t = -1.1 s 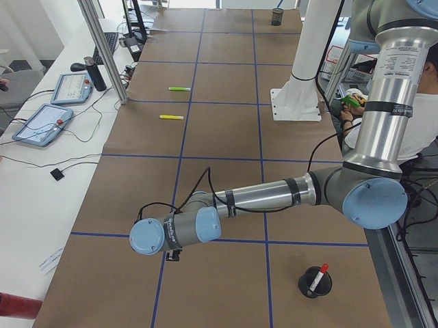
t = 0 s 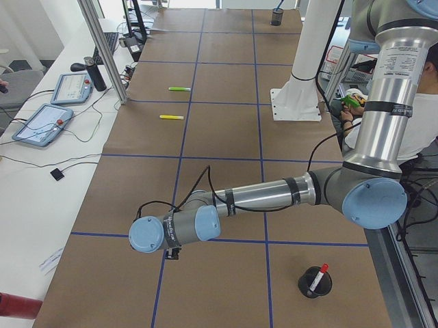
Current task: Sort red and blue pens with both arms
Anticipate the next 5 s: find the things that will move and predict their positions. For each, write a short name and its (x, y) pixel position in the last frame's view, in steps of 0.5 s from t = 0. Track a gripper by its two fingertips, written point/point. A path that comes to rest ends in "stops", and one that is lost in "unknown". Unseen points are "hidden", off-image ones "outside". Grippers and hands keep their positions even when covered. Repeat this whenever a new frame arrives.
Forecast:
blue pen: (279, 5) (277, 16) stops
robot's left gripper: (179, 248)/(181, 222) (179, 248)/(181, 222) (180, 248)/(181, 222) (182, 248)/(183, 222) (182, 248)/(183, 222) (182, 248)/(182, 222) (178, 244)/(180, 218) (166, 239)/(173, 213) (157, 233)/(167, 208) (159, 229)/(168, 205) (161, 229)/(169, 205)
robot's right gripper: (284, 4)/(284, 4) (280, 5)/(282, 2) (269, 7)/(270, 4) (260, 9)/(260, 6) (250, 9)/(252, 4) (237, 8)/(240, 3) (223, 14)/(225, 9) (215, 21)/(216, 16) (209, 22)/(210, 17) stops

